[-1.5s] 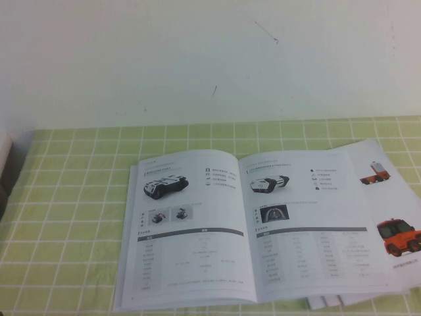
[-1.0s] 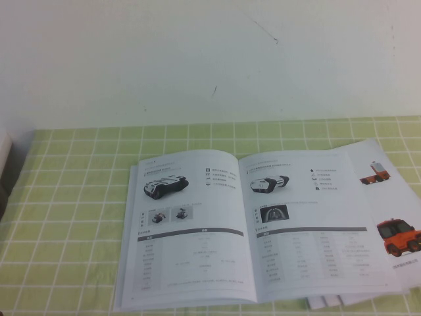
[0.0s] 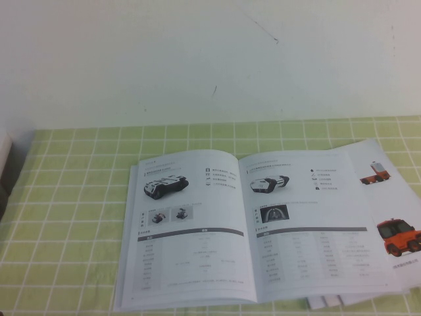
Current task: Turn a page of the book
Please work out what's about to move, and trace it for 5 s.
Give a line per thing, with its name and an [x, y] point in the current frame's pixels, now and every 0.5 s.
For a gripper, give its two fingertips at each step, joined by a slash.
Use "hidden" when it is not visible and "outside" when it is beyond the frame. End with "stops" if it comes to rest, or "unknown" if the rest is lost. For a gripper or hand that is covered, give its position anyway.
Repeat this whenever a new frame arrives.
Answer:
robot's left gripper: outside outside outside outside outside [12, 297]/[12, 297] [55, 178]/[55, 178] [172, 154]/[172, 154] [220, 217]/[220, 217] [223, 253]/[223, 253] [228, 263]/[228, 263]

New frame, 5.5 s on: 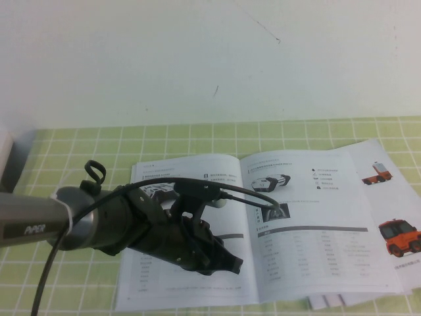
open book: [251, 230] [251, 230] [251, 230] [251, 230] [250, 230] [243, 227] [236, 223] [243, 225] stops
robot's right gripper: outside outside [363, 251]/[385, 244] [352, 255]/[378, 251] [352, 253]/[379, 250] [329, 243]/[353, 244] [302, 227]/[320, 231] [287, 207]/[302, 211] [312, 214]/[325, 215] [367, 233]/[368, 233] [362, 216]/[384, 213]

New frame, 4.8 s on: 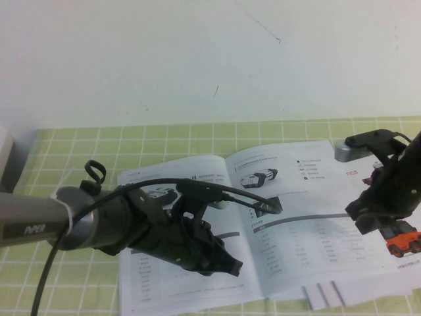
robot's right gripper: [354, 222]/[359, 220] [345, 216]/[365, 214] [342, 225]/[359, 224] [351, 222]/[364, 220] [344, 223]/[369, 218] [340, 221]/[365, 217] [332, 224]/[353, 222] [318, 219]/[336, 219] [299, 206]/[315, 208] [359, 204]/[363, 203] [365, 207]/[365, 207]

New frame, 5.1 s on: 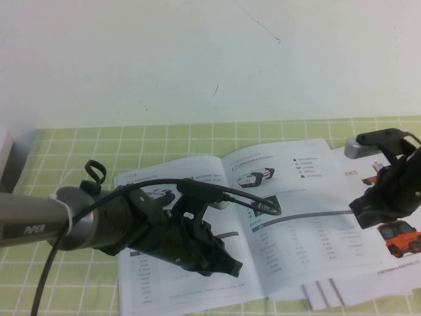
robot's left gripper: [228, 263]/[228, 263] [228, 263]/[228, 263] [228, 262]/[228, 262] [228, 262]/[228, 262] [228, 262]/[228, 262] [228, 262]/[228, 262] [228, 262]/[228, 262] [228, 262]/[228, 262] [216, 219]/[216, 219] [206, 144]/[206, 144] [198, 121]/[198, 121]
robot's right gripper: [355, 216]/[358, 215] [362, 218]/[376, 210] [353, 222]/[367, 217] [341, 216]/[355, 212] [348, 218]/[362, 214] [336, 218]/[350, 216] [318, 214]/[330, 213] [276, 209]/[286, 212] [263, 205]/[271, 208] [252, 205]/[259, 207] [207, 225]/[214, 226]

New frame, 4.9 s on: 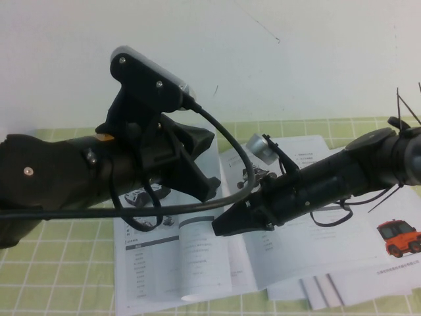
open book: [236, 221] [236, 221] [236, 222] [240, 222] [247, 222] [239, 225] [231, 226] stops
brochure with orange vehicles: [365, 221] [365, 221] [365, 221] [369, 221] [376, 221] stops
robot's left gripper: [198, 122]/[198, 122] [200, 124]/[200, 124] [201, 128]/[201, 128] [217, 187]/[217, 187] [217, 190]/[217, 190] [218, 193]/[218, 193] [210, 165]/[210, 165] [121, 140]/[121, 140] outside outside outside
robot's right gripper: [213, 223]/[219, 224] [194, 214]/[203, 217] [235, 181]/[238, 183] [304, 201]/[304, 201] [352, 223]/[352, 223] [336, 232]/[336, 232] [330, 207]/[330, 207] [394, 163]/[394, 163] outside outside outside

